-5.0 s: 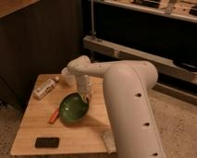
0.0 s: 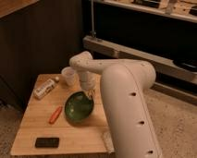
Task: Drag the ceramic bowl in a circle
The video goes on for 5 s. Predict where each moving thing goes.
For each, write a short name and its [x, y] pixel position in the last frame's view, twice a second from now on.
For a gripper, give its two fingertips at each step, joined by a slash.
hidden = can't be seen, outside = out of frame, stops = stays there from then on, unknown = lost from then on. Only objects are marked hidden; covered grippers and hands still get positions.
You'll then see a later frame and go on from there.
green ceramic bowl: [79, 107] [80, 106] [82, 105] [83, 105] [84, 104] [91, 98] [101, 98] [105, 104] [105, 113] [99, 119] [94, 122]
robot's right gripper: [90, 99]/[93, 97] [93, 100]/[97, 98] [94, 102]/[98, 100] [92, 106]/[95, 103] [93, 98]/[96, 96] [101, 91]/[105, 91] [113, 94]/[116, 94] [117, 101]/[121, 101] [118, 111]/[123, 110] [113, 115]/[115, 114] [108, 117]/[109, 116]

